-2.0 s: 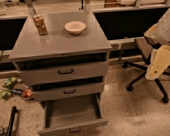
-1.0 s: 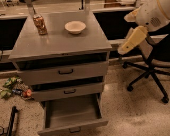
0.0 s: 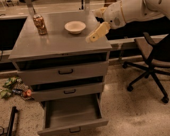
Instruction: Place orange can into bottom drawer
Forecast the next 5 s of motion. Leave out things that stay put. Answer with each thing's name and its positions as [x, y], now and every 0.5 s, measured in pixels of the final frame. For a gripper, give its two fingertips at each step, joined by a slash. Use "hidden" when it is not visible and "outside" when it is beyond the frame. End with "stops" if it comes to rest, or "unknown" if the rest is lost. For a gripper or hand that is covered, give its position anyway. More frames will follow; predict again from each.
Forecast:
robot gripper: [87, 40]/[93, 12] [80, 33]/[90, 11] [69, 25]/[82, 9] [55, 24]/[68, 7] [50, 23]/[65, 9] [43, 22]/[59, 11] [37, 25]/[53, 14] [37, 30]/[51, 17] [36, 29]/[49, 16] [32, 27]/[43, 15] [29, 27]/[40, 14]

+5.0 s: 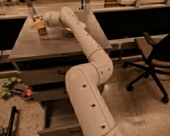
orange can: [40, 25] [38, 25] [38, 23] [39, 21] [43, 21] [45, 25] [45, 33] [44, 35] [38, 41] [32, 48] [31, 56]
robot gripper: [29, 27]/[40, 14] [29, 23]/[35, 16] [29, 21]/[35, 14] [31, 19]/[36, 11] [35, 18]/[40, 11] [36, 24]/[42, 15] [37, 33]/[42, 22] [35, 35]/[40, 23] [29, 41]/[33, 29] [22, 48]/[27, 34] [20, 57]/[25, 43]

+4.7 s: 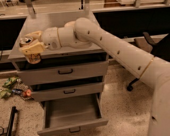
orange can: [30, 50] [31, 59] [32, 69] [36, 82] [43, 97] [47, 100] [56, 104] [62, 105] [65, 107] [66, 109] [67, 109]
robot gripper: [20, 50]/[25, 36] [20, 60]/[25, 46] [21, 70]/[26, 57] [26, 84]/[31, 70] [35, 100]/[38, 87] [38, 103]/[42, 90] [49, 107]/[51, 95] [56, 109]/[57, 97] [59, 111]/[60, 99] [61, 112]/[62, 102] [62, 113]/[63, 103]

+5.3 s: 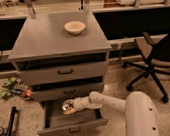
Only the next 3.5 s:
orange can: [68, 109] [69, 109] [69, 109] [69, 109] [69, 108] [68, 110] [65, 113] [65, 113]
robot gripper: [63, 113]/[64, 103] [65, 113]/[65, 104] [65, 113]/[66, 104] [65, 112]/[65, 104] [64, 112]/[65, 104] [64, 114]/[65, 104] [65, 120]/[66, 101] [66, 118]/[67, 104]

